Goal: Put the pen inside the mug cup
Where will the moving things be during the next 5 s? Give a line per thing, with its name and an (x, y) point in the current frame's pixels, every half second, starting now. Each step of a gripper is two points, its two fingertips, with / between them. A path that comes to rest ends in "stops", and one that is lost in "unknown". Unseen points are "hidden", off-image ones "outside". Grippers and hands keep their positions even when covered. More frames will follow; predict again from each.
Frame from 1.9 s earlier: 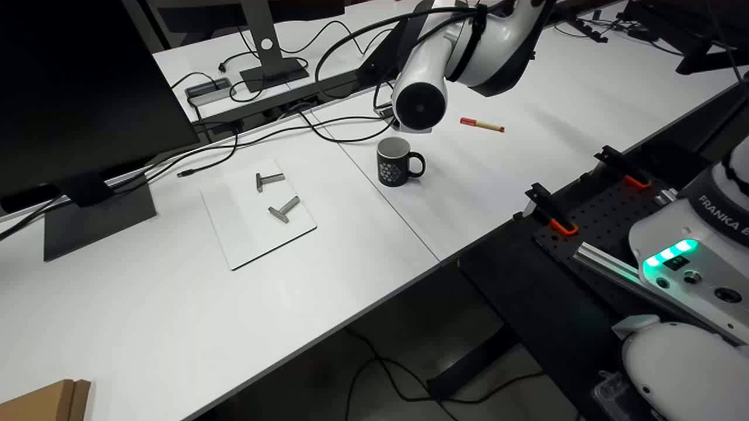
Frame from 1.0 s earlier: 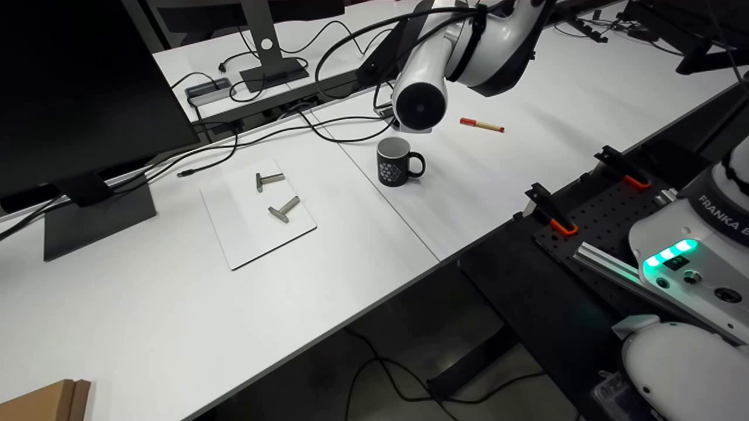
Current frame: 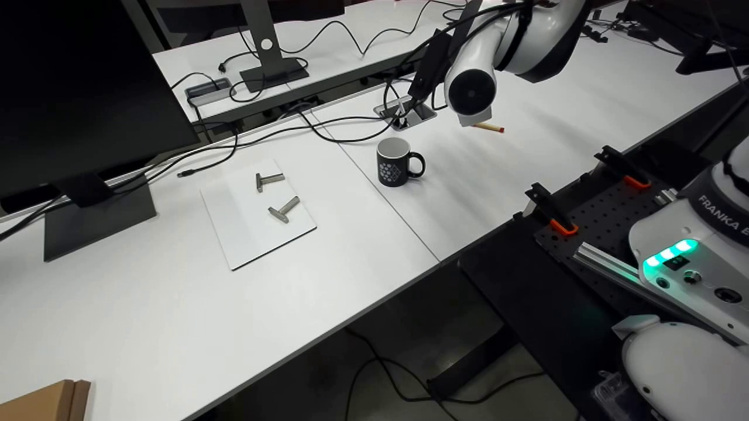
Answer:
gripper: (453, 89)/(471, 55) (450, 96)/(466, 62) (465, 114)/(477, 82) (480, 114)/(490, 83) (475, 120)/(483, 90) (475, 116)/(479, 88) (476, 119)/(482, 93) (474, 120)/(479, 95) (471, 130)/(475, 108) (479, 130)/(486, 109) (482, 123)/(493, 102)

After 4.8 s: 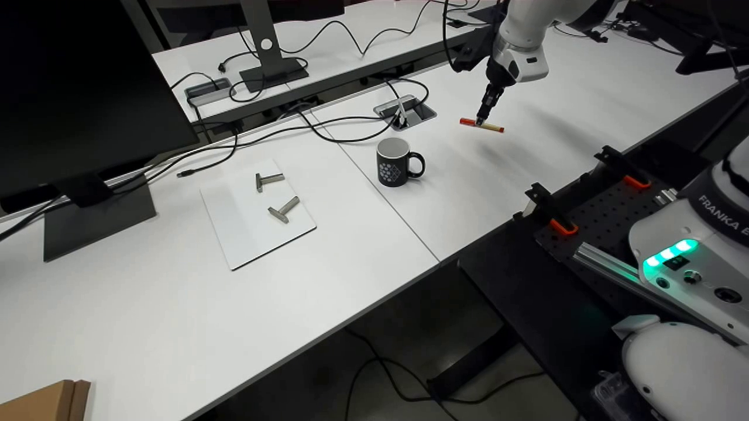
gripper: (480, 125)/(490, 104) (487, 128)/(498, 107) (487, 129)/(498, 107) (492, 126)/(503, 104) (501, 126)/(507, 103) stops

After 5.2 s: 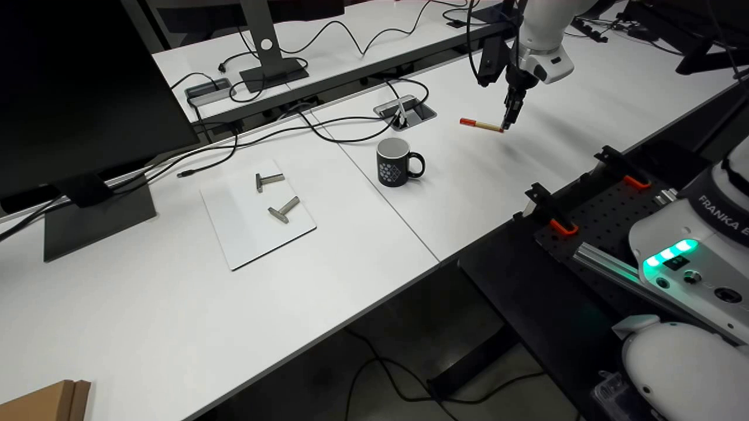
gripper: (506, 128)/(509, 105) (505, 119)/(512, 96) (489, 100)/(498, 78) (478, 119)/(489, 101) (481, 119)/(493, 101) (484, 121)/(494, 102) (474, 124)/(484, 102) (480, 138)/(490, 118) (483, 132)/(494, 112) (486, 130)/(498, 110) (482, 145)/(494, 127)

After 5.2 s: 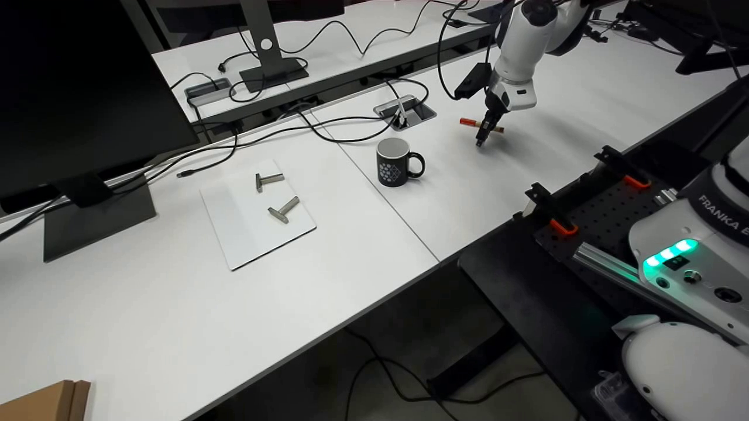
gripper: (481, 146)/(493, 128) (483, 141)/(494, 122) (483, 141)/(494, 121) (493, 140)/(503, 120) (492, 139)/(501, 118) (488, 142)/(495, 121) (489, 139)/(495, 123) (489, 131)/(490, 128) (489, 129)/(489, 129) (490, 127)/(493, 120) (491, 134)/(499, 115)

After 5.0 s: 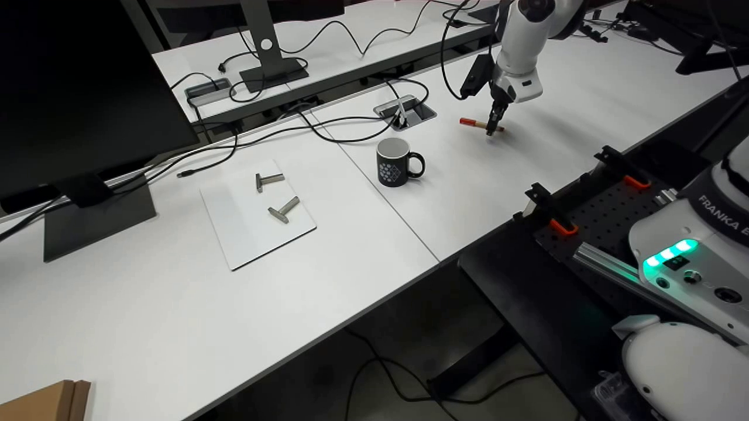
orange marker pen: (482, 125) (482, 125) (482, 125) (482, 125) (482, 125) (482, 125) (482, 125) (481, 123) (478, 117) (475, 111) (466, 101)
gripper: (491, 134)/(499, 115) (485, 129)/(494, 108) (475, 124)/(485, 103) (465, 123)/(476, 104) (465, 127)/(476, 108) (465, 131)/(476, 113) (464, 133)/(473, 119) (467, 126)/(470, 122) (467, 126)/(470, 122) (463, 114)/(466, 110) (455, 97)/(458, 92)

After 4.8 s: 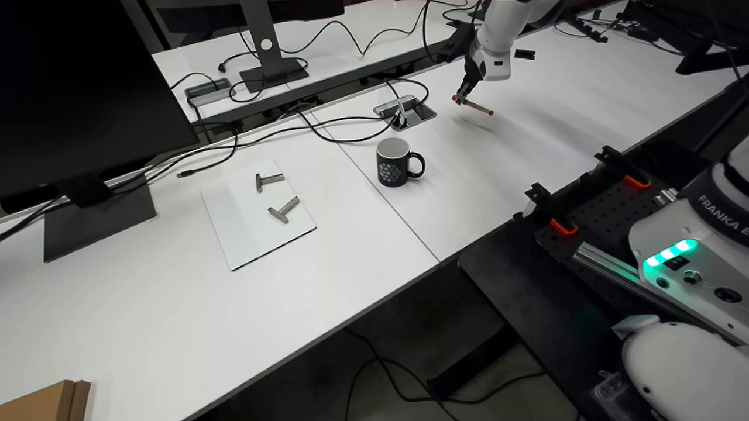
orange marker pen: (473, 105) (455, 94) (432, 97) (423, 95) (397, 76) (405, 83) (420, 101) (424, 113) (415, 112) (402, 104) (397, 104)
gripper: (460, 104)/(463, 99) (442, 91)/(446, 87) (419, 92)/(423, 88) (409, 84)/(415, 80) (378, 64)/(384, 60) (385, 65)/(391, 61) (403, 91)/(409, 87) (411, 105)/(416, 101) (399, 105)/(404, 100) (384, 92)/(390, 87) (380, 93)/(386, 89)

